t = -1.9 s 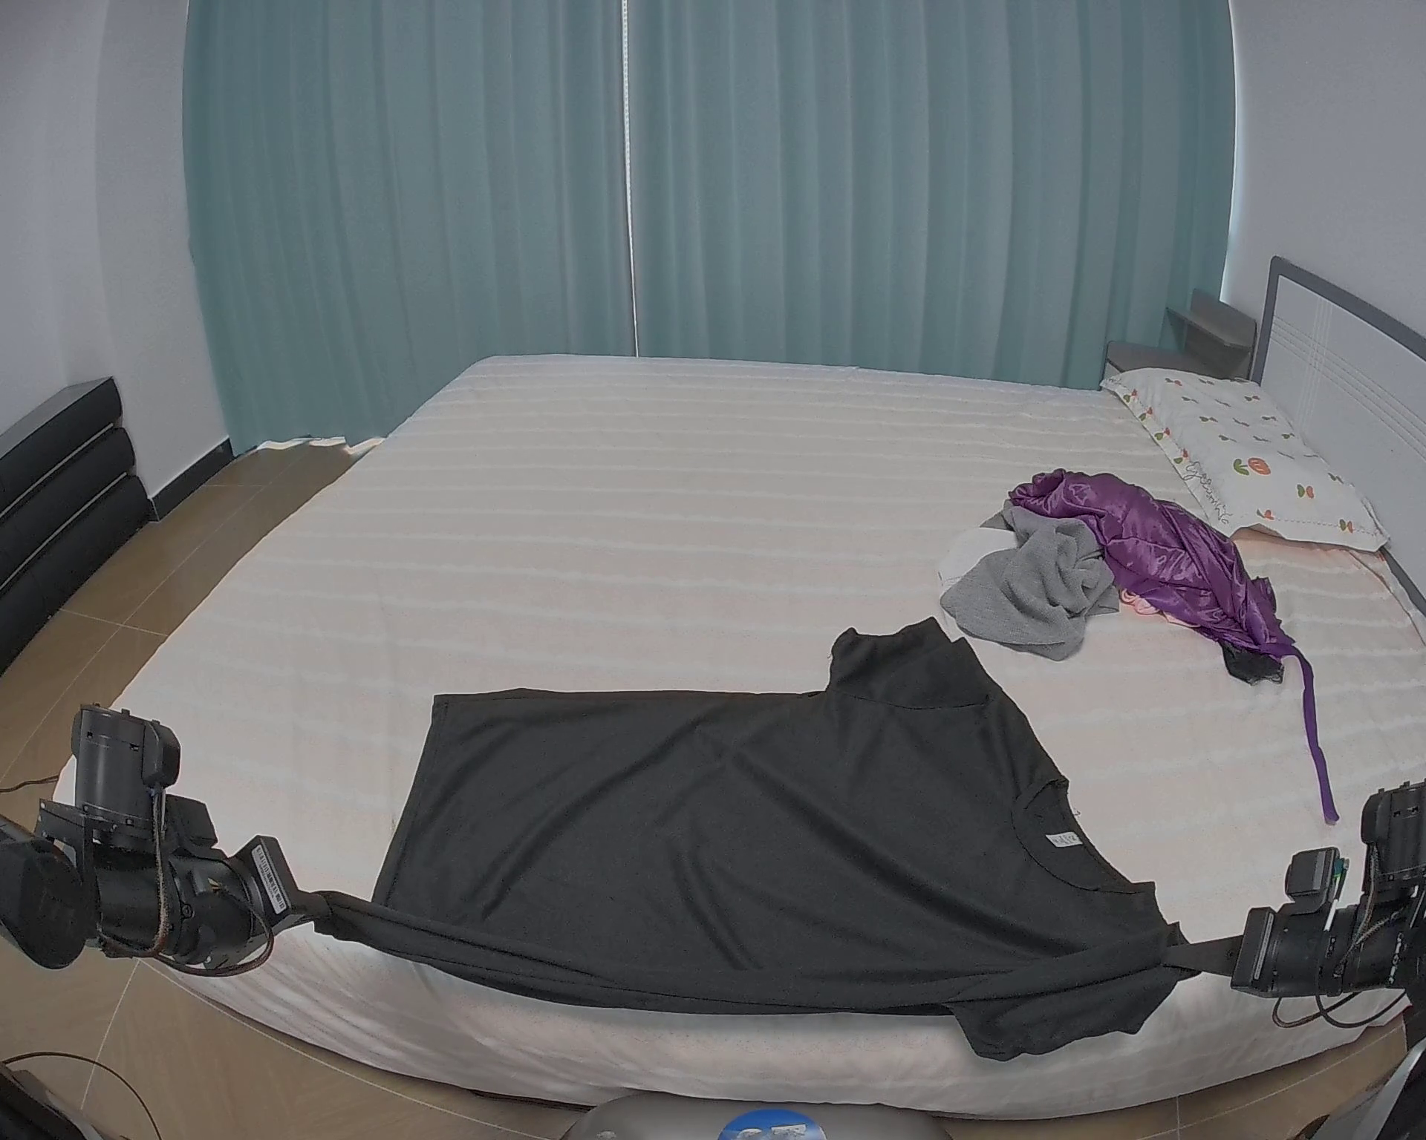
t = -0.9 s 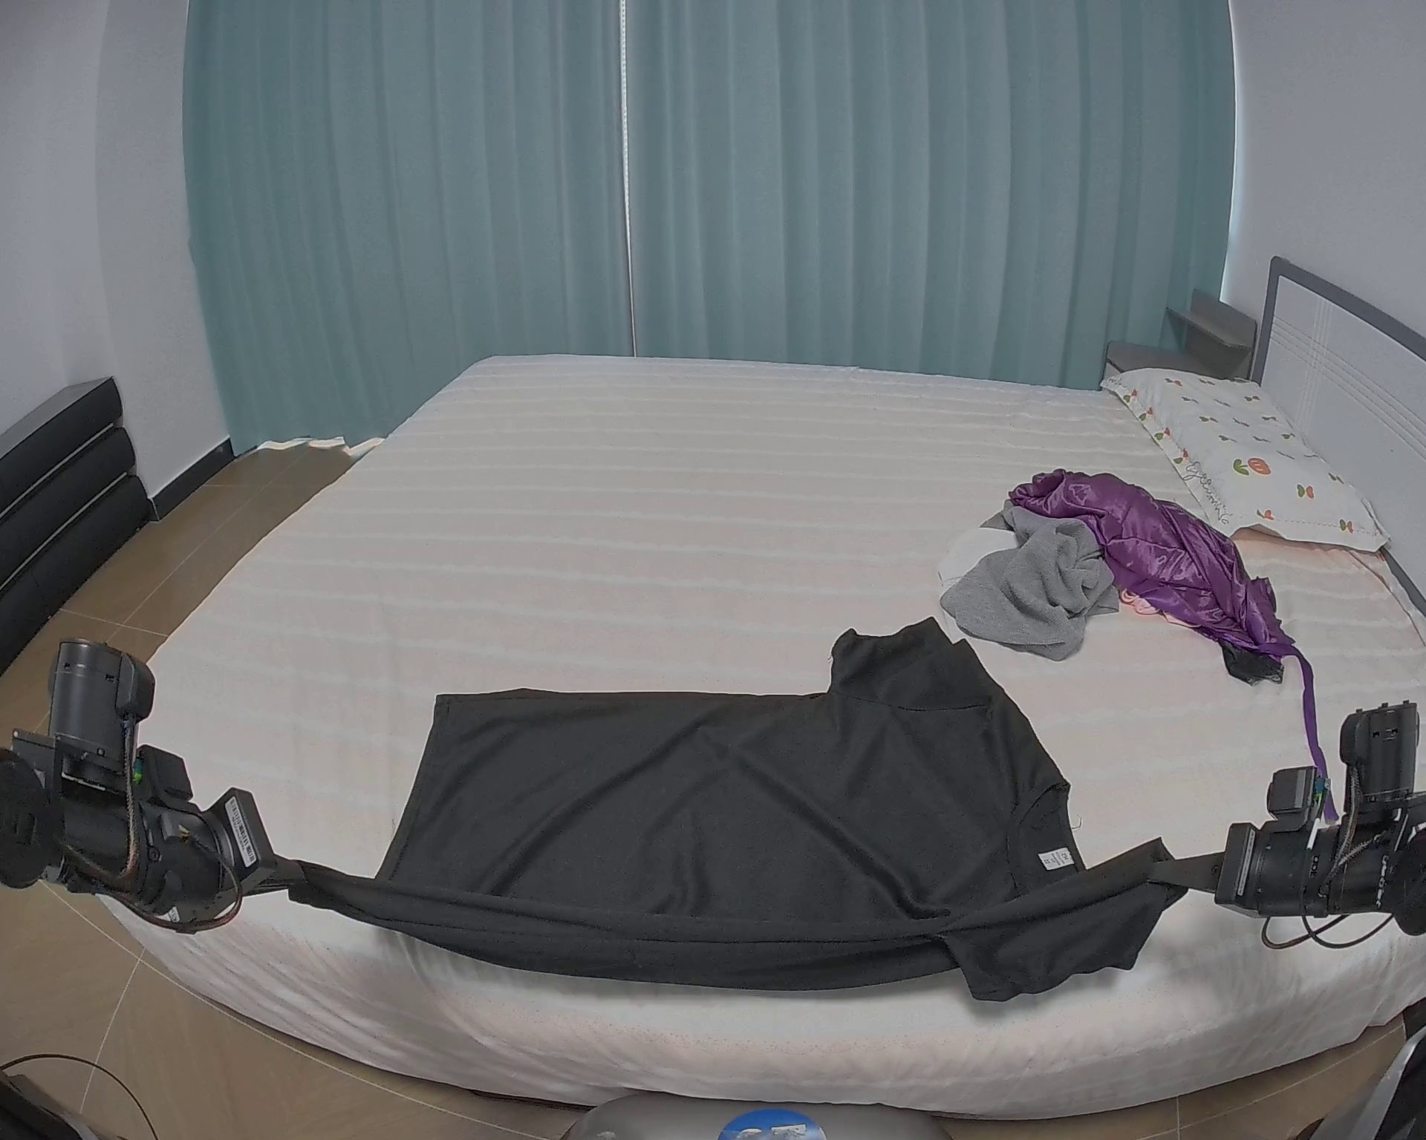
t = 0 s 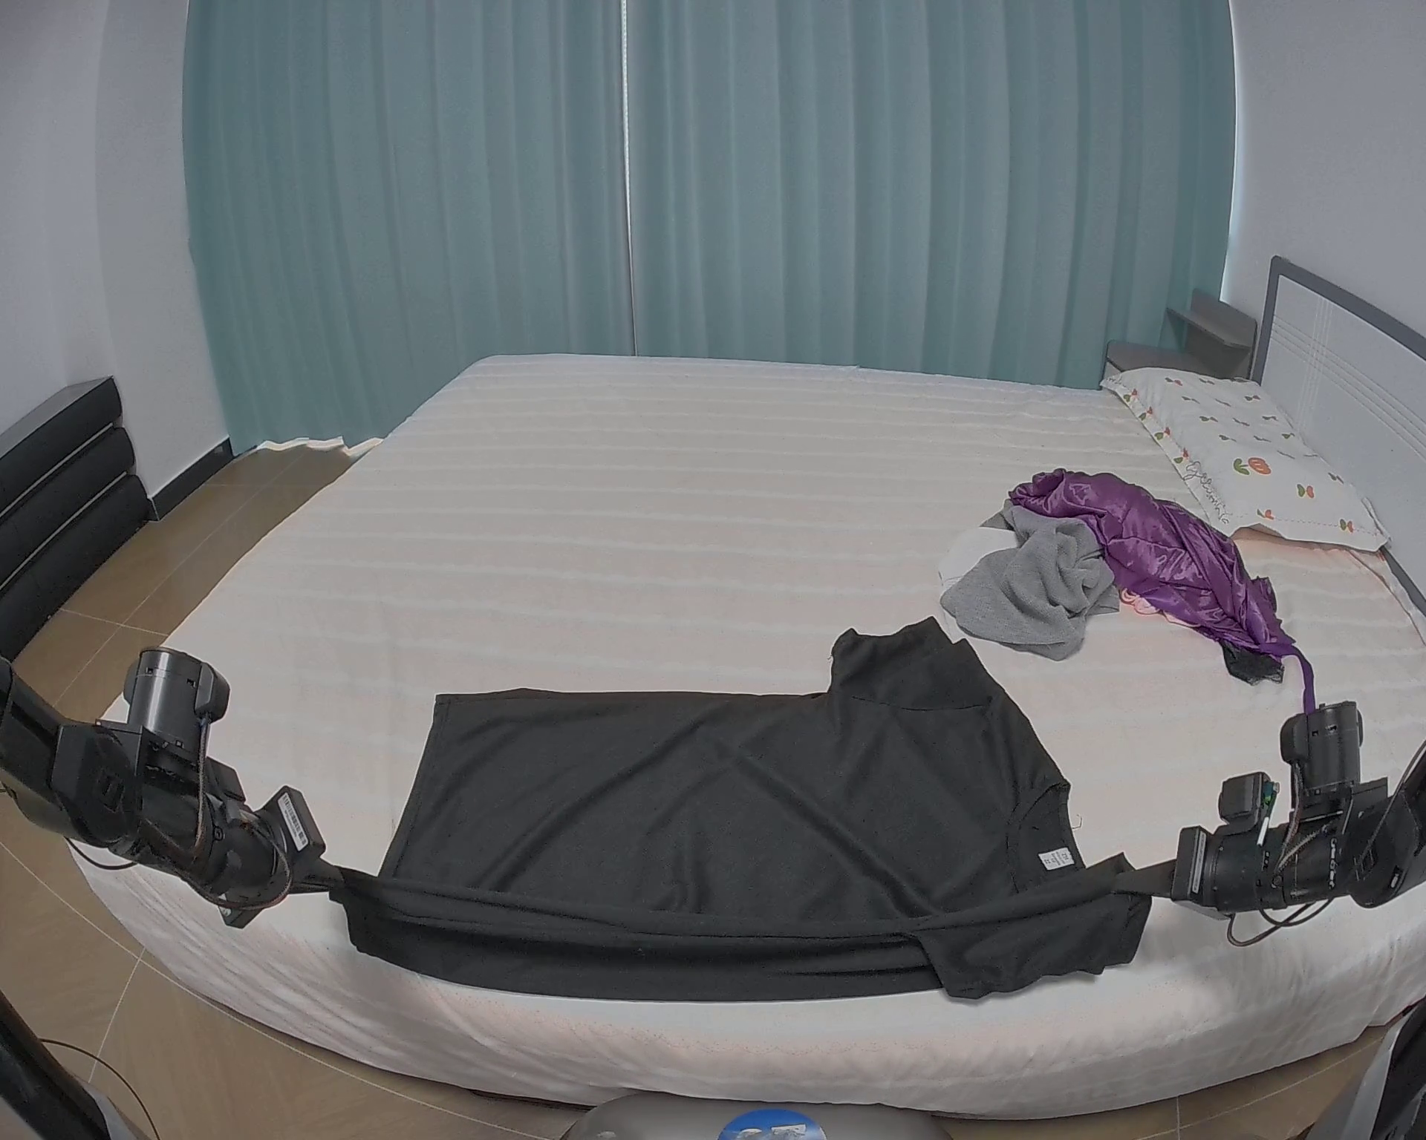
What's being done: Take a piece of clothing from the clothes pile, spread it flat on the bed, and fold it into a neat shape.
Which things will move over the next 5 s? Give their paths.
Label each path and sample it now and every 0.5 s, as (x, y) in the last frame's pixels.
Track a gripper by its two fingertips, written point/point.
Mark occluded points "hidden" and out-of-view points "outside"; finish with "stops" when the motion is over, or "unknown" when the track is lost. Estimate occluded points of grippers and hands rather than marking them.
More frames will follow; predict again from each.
robot's left gripper: (334, 878)/(338, 875) (323, 897)/(327, 893) (342, 852)/(346, 849) (368, 850)/(372, 847) (383, 863)/(386, 859) (352, 895)/(419, 832) (320, 876)/(378, 798) (328, 877)/(378, 790) (338, 875)/(391, 789) (354, 882)/(410, 797) (359, 874)/(411, 785)
robot's right gripper: (1117, 883)/(1120, 885) (1146, 902)/(1149, 903) (1120, 850)/(1123, 852) (1095, 843)/(1098, 844) (1073, 848)/(1077, 850) (1048, 833)/(1103, 868) (1072, 789)/(1110, 847) (1071, 802)/(1107, 862) stops

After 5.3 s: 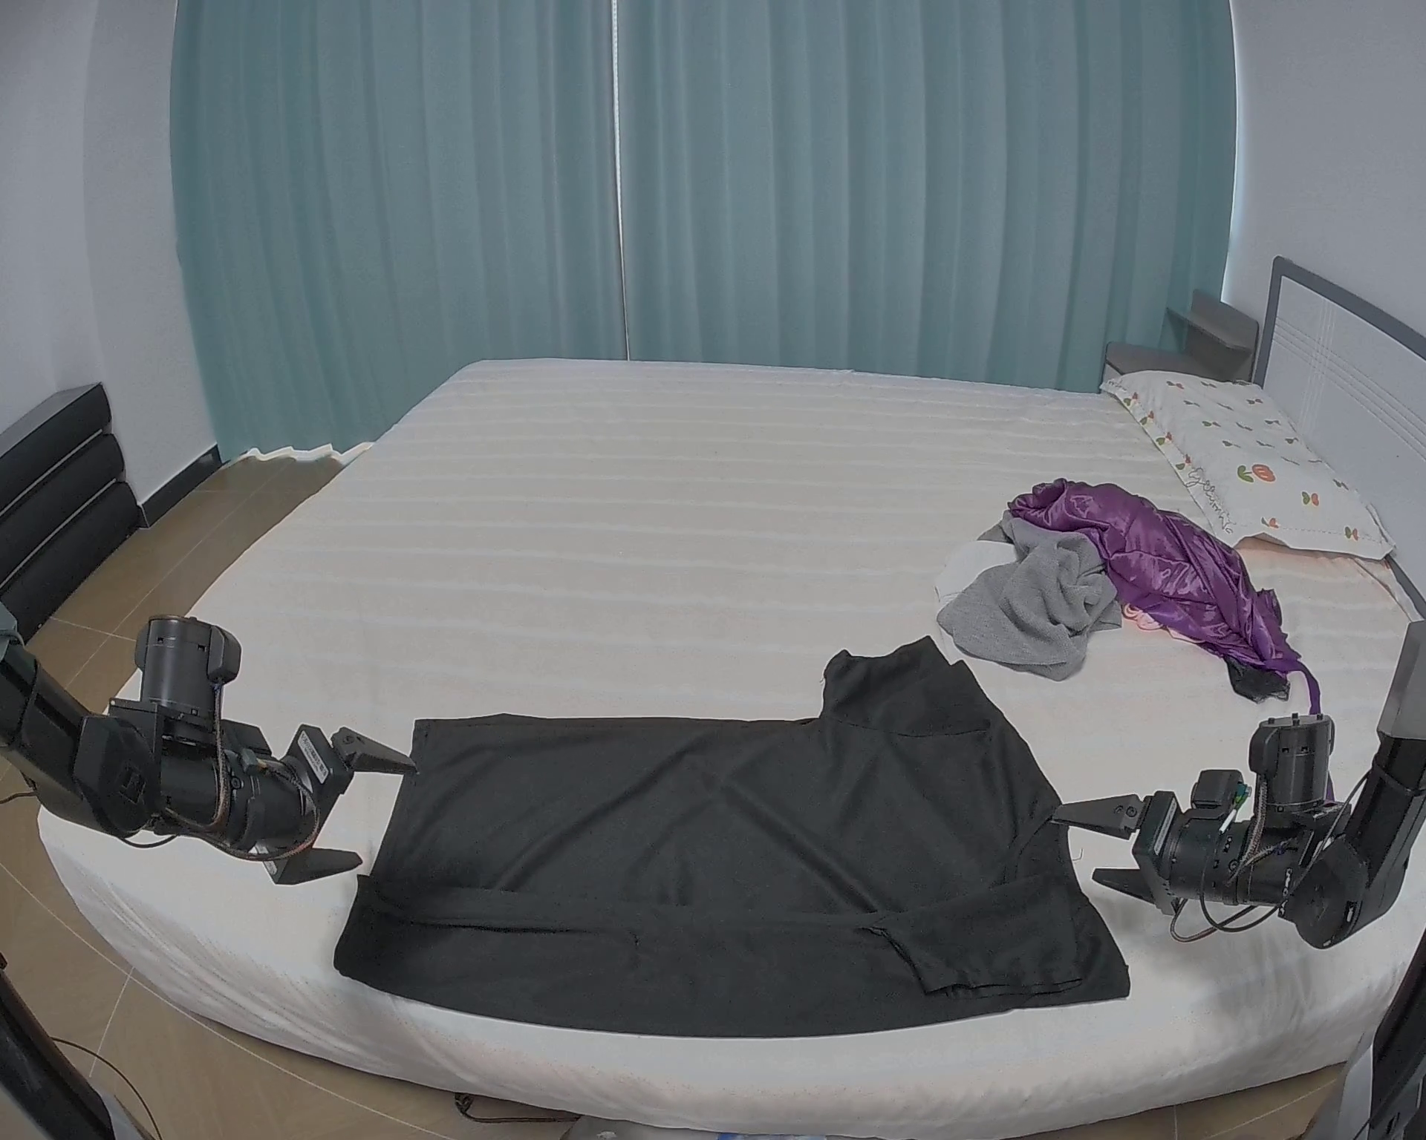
robot's left gripper: (358, 857)/(410, 769) (360, 808)/(411, 720) (360, 758)/(412, 672) (400, 684)/(458, 620) (414, 718)/(475, 669) (410, 734)/(469, 685) (427, 728)/(450, 707) (416, 694)/(419, 691) (416, 703)/(418, 700) stops
robot's right gripper: (1058, 816)/(1096, 874) (1051, 821)/(1088, 879) (1051, 810)/(1084, 872) (1043, 821)/(1078, 882) (1044, 820)/(1077, 879) (1039, 835)/(1073, 894) (1037, 835)/(1072, 894) (1037, 760)/(1077, 818) (977, 663)/(1028, 720) (930, 631)/(991, 669) (950, 660)/(964, 669)

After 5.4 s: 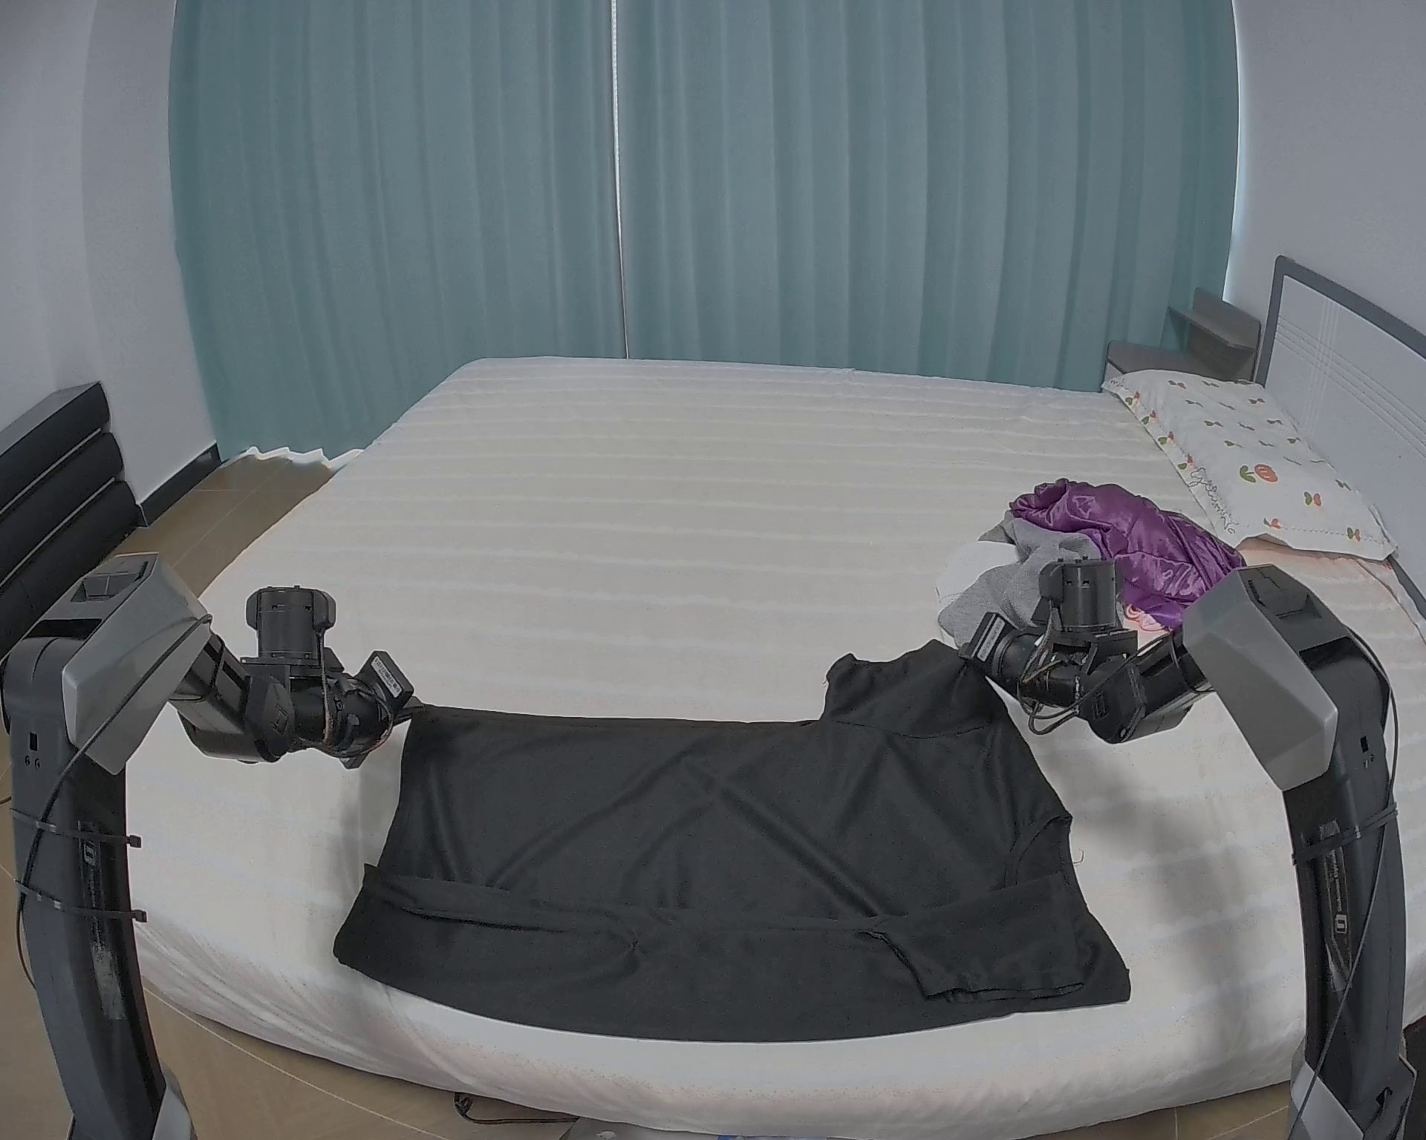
black T-shirt: (744, 866) (740, 851) (736, 849) (733, 848) (733, 850) (732, 855) (732, 878) (736, 906) stops
robot's left gripper: (415, 707)/(418, 704) (406, 687)/(409, 684) (395, 676)/(397, 672) (389, 667)/(392, 663) (384, 662)/(386, 658) (384, 677)/(387, 674) (375, 715)/(378, 712) (372, 797)/(375, 794) (357, 834)/(396, 803) (357, 782)/(413, 720) (384, 794)/(446, 742)
robot's right gripper: (966, 653)/(969, 656) (999, 615)/(1002, 618) (1008, 629)/(1011, 632) (1008, 632)/(1011, 635) (1008, 624)/(1010, 627) (1023, 655)/(1026, 658) (1043, 719)/(1046, 721) (1064, 804)/(1067, 807) (1030, 812)/(1080, 846) (1021, 752)/(1068, 800) (1012, 760)/(1058, 810)

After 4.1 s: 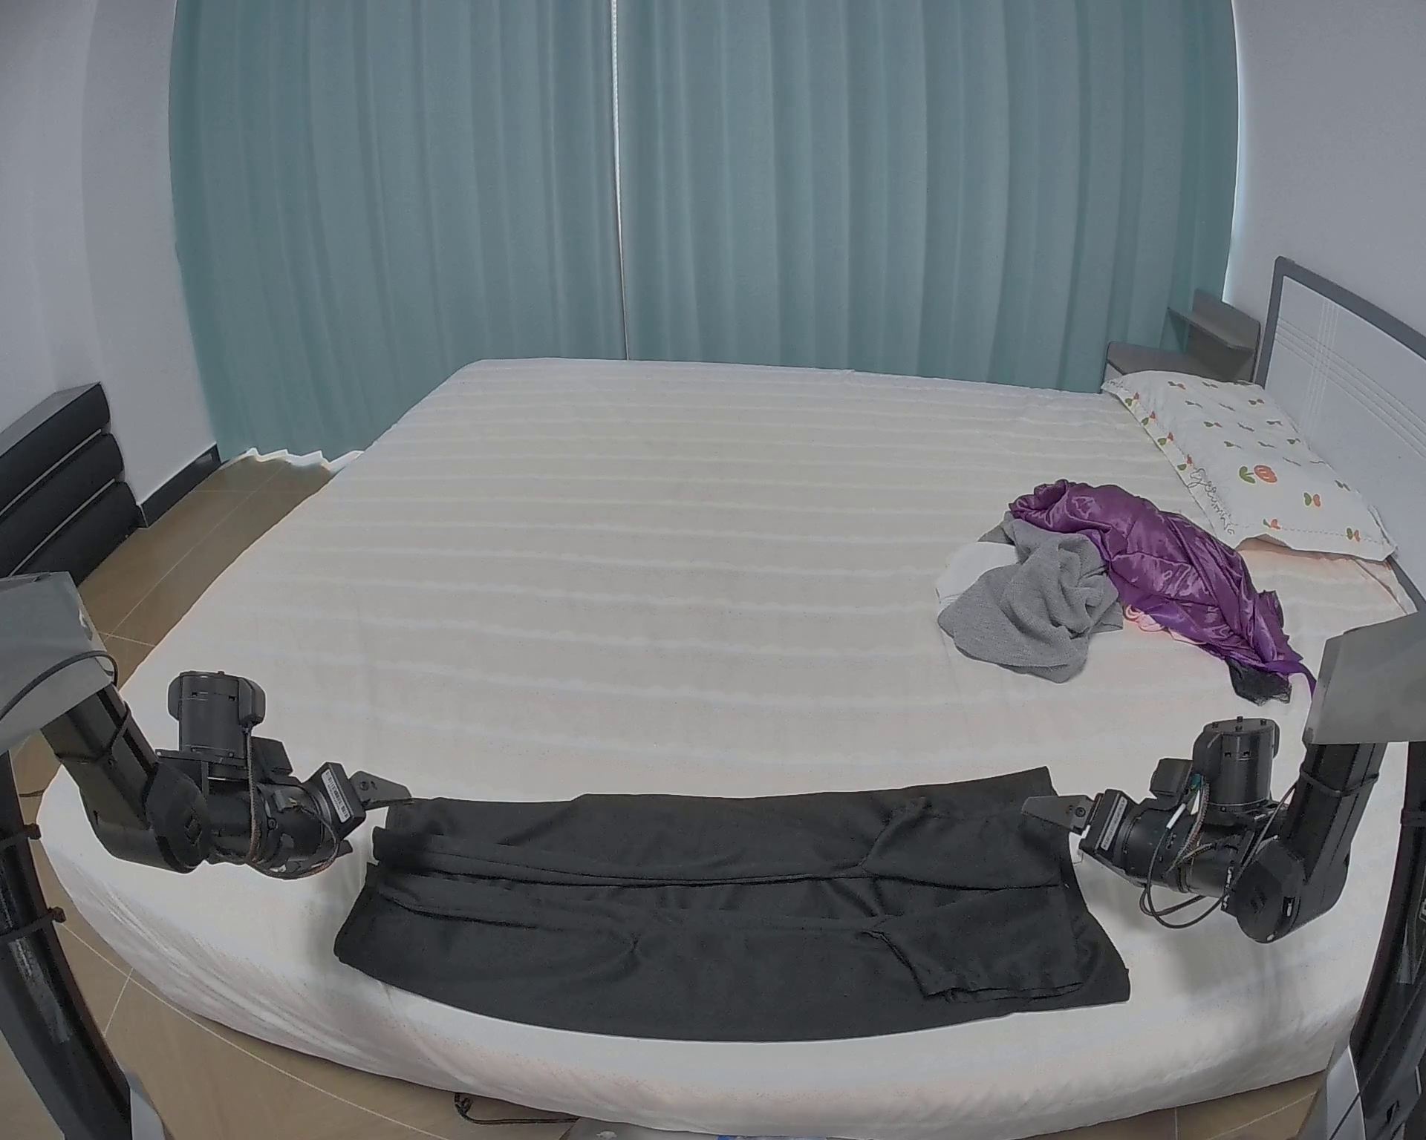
black T-shirt: (738, 908) (738, 908) (738, 908) (738, 904) (738, 902) (739, 902) (740, 902) (740, 893) (740, 868) (740, 850) (740, 849)
robot's left gripper: (349, 842)/(406, 795) (370, 778)/(426, 717) (384, 796)/(446, 745) (401, 790)/(404, 787) (388, 768)/(390, 764) (388, 770)/(391, 766) (383, 780)/(399, 759) (356, 819)/(407, 751) (349, 889)/(404, 822) (354, 904)/(414, 845) (370, 888)/(373, 885)
robot's right gripper: (1030, 807)/(1084, 844) (1017, 750)/(1064, 800) (1012, 762)/(1058, 811) (1014, 762)/(1060, 812) (1008, 756)/(1056, 807) (1031, 775)/(1034, 779) (1038, 764)/(1047, 774) (1060, 739)/(1097, 806) (1090, 764)/(1119, 841) (1087, 788)/(1118, 864) (1062, 862)/(1111, 924)

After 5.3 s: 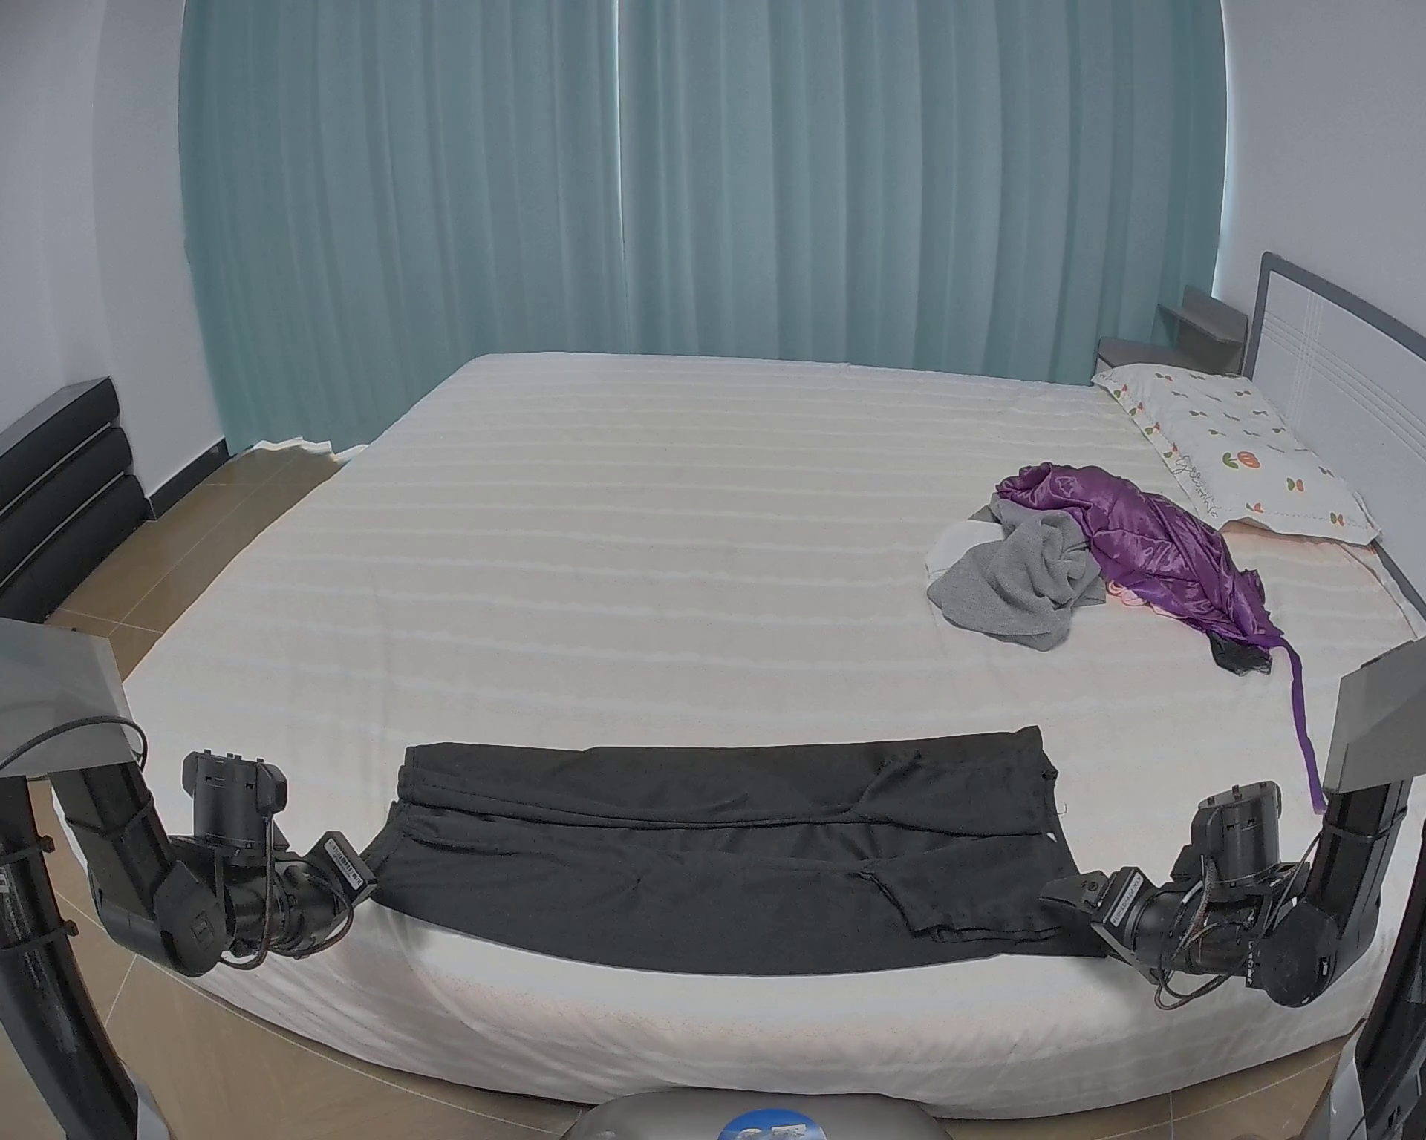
robot's left gripper: (369, 888)/(372, 884) (370, 889)/(373, 885) (365, 889)/(369, 885) (358, 890)/(362, 887) (352, 903)/(356, 900) (336, 935)/(386, 902) (315, 867)/(379, 805) (426, 885)/(503, 826) (432, 848)/(504, 787) (408, 824)/(474, 761) (372, 841)/(429, 771)
robot's right gripper: (1049, 893)/(1106, 947) (1054, 902)/(1117, 950) (1097, 926)/(1101, 929) (1107, 925)/(1112, 928) (1114, 943)/(1119, 945) (1092, 954)/(1126, 970) (1116, 852)/(1171, 898) (1124, 810)/(1170, 867) (1120, 815)/(1167, 871) (1118, 817)/(1165, 873) (1050, 823)/(1094, 889)

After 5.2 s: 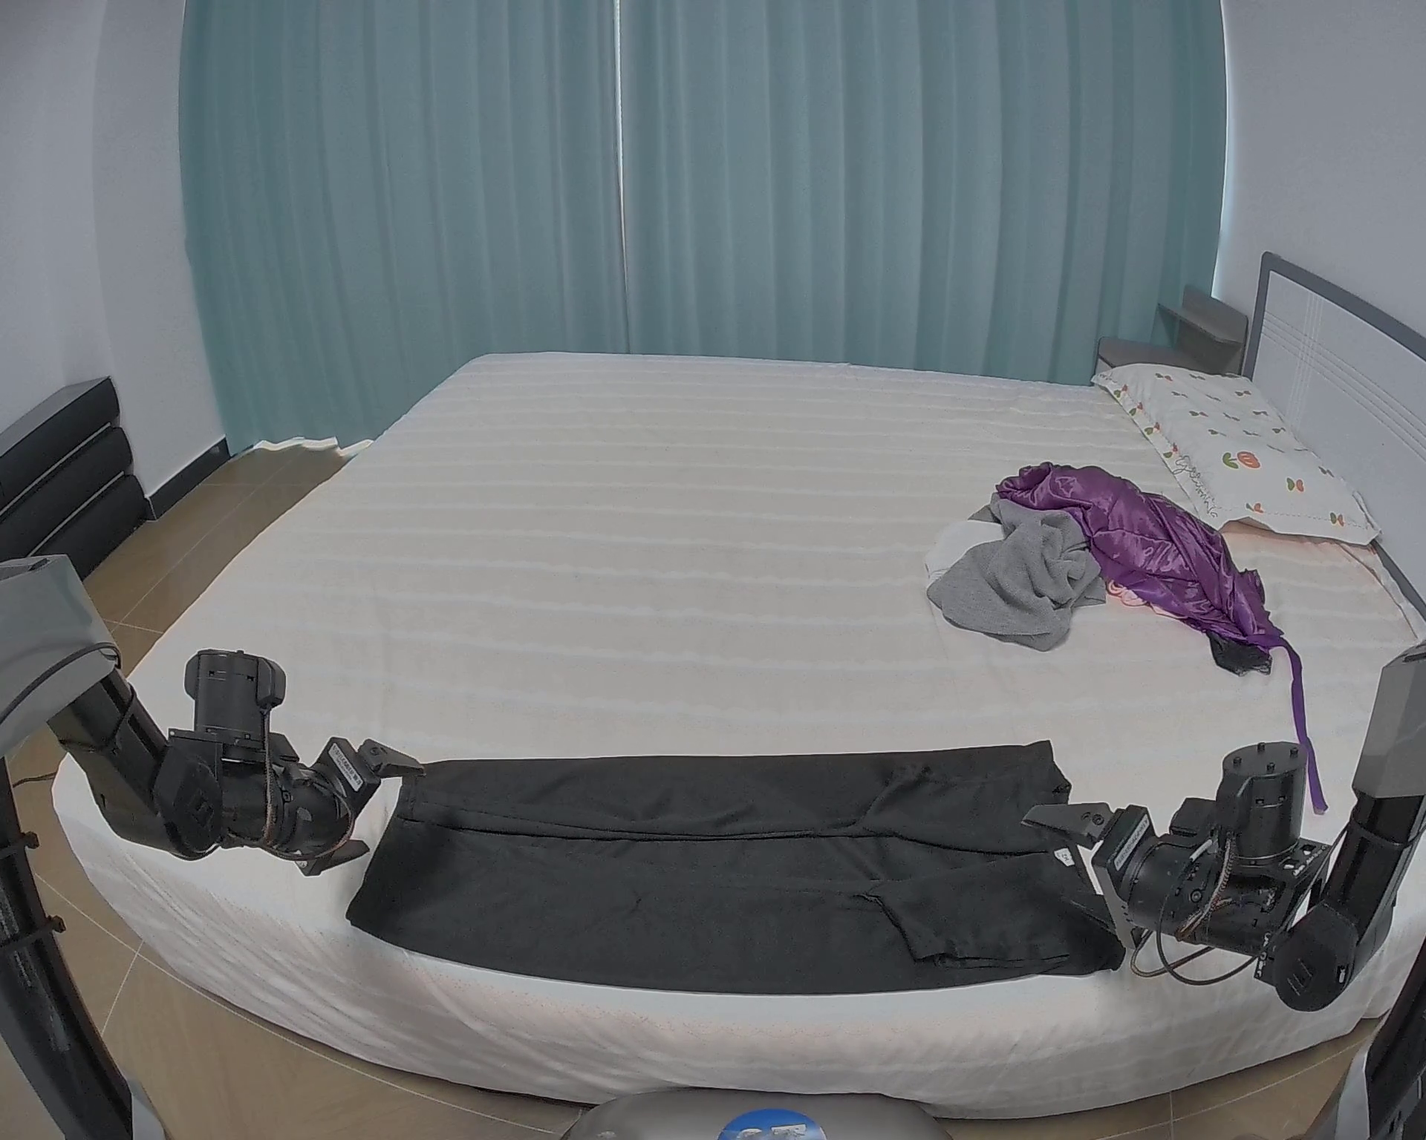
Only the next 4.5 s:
black T-shirt: (744, 868) (744, 874) (744, 890) stops
robot's left gripper: (365, 842)/(418, 769) (362, 838)/(409, 759) (363, 789)/(411, 714) (392, 785)/(455, 733) (418, 773)/(422, 770) (406, 756)/(410, 751) (380, 784)/(432, 722) stops
robot's right gripper: (1035, 817)/(1071, 893) (1043, 806)/(1074, 883) (1041, 812)/(1073, 887) (1042, 811)/(1074, 886) (1041, 806)/(1074, 880) (1008, 786)/(1050, 853) (964, 739)/(1026, 787) (890, 750)/(969, 783) (893, 785)/(945, 788) (892, 778)/(897, 778)

